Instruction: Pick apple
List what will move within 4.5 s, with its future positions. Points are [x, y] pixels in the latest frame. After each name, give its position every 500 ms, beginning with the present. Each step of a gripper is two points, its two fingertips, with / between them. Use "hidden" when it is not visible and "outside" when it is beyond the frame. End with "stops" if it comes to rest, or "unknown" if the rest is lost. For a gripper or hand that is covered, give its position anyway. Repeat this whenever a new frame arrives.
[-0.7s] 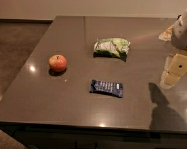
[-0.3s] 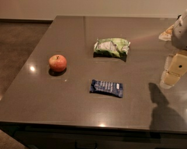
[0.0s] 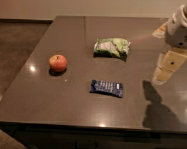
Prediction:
red apple: [58, 63] [58, 63] [58, 63] [58, 63] [58, 63] [58, 63] [58, 63] [58, 63] [58, 61] [58, 59]
robot gripper: [157, 83]/[154, 34] [130, 74]/[129, 30] [108, 72]/[109, 31] [88, 72]/[92, 35] [71, 73]/[77, 40] [61, 75]/[66, 43] [58, 76]/[63, 46] [58, 72]/[61, 54] [59, 69]/[61, 54] [59, 67]/[61, 52]

